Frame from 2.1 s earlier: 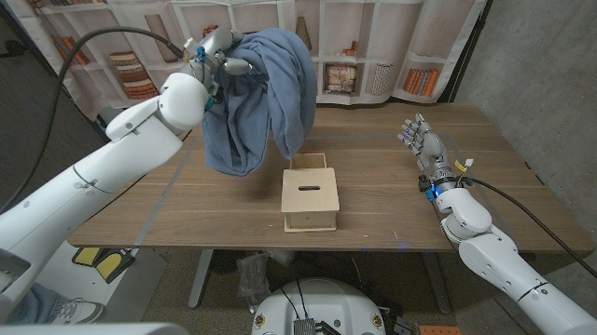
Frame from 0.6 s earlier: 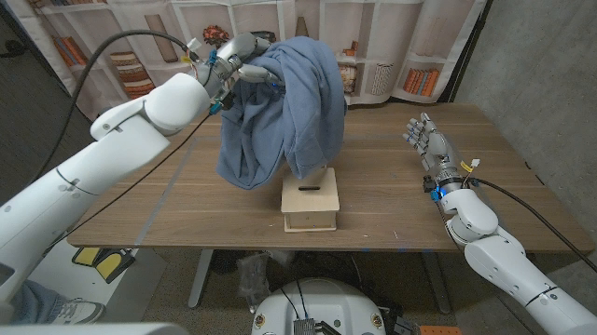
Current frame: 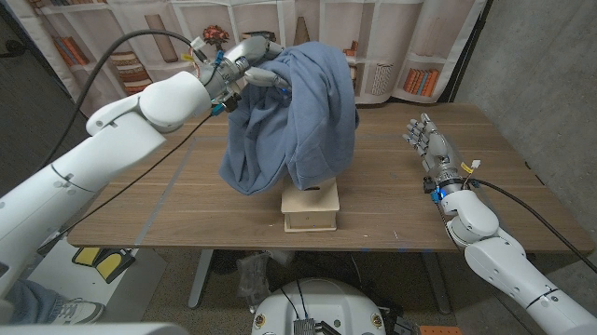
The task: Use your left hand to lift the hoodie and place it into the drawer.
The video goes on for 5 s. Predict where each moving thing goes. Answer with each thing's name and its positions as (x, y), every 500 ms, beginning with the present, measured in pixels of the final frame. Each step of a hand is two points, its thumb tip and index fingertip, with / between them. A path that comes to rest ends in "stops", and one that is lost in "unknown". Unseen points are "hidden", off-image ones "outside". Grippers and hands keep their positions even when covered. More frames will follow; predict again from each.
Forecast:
blue hoodie: (293, 115) (297, 124) (299, 130) (302, 137) (306, 144) (308, 150) (311, 156) (313, 164) (315, 170) (317, 177) (319, 184)
left robot hand: (289, 88) (294, 94) (298, 100) (302, 105) (311, 112) (314, 119) (318, 127) (321, 135) (323, 143) (326, 151) (330, 161)
right robot hand: (424, 134)/(424, 114) (425, 135)/(424, 115) (426, 137)/(425, 116) (428, 139)/(427, 118) (433, 140)/(433, 119) (437, 141)/(437, 120) (441, 141)/(441, 120) (444, 141)/(444, 120) (446, 142)/(446, 121) (448, 144)/(448, 122) (450, 145)/(449, 124)

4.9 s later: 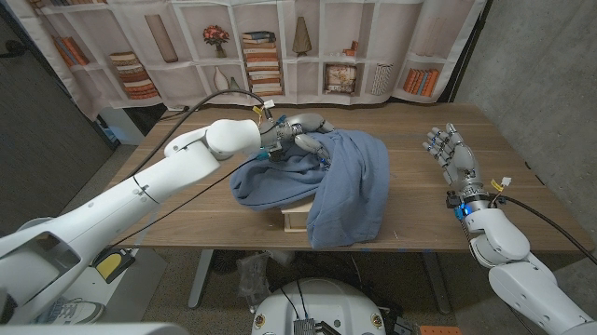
blue hoodie: (319, 183) (320, 187) (322, 188) (325, 187) (326, 186) (327, 186) (328, 187) (328, 188) (329, 190) stops
left robot hand: (329, 160) (331, 164) (333, 167) (336, 167) (339, 167) (340, 167) (342, 167) (342, 167) (344, 165) (345, 163) (345, 159)

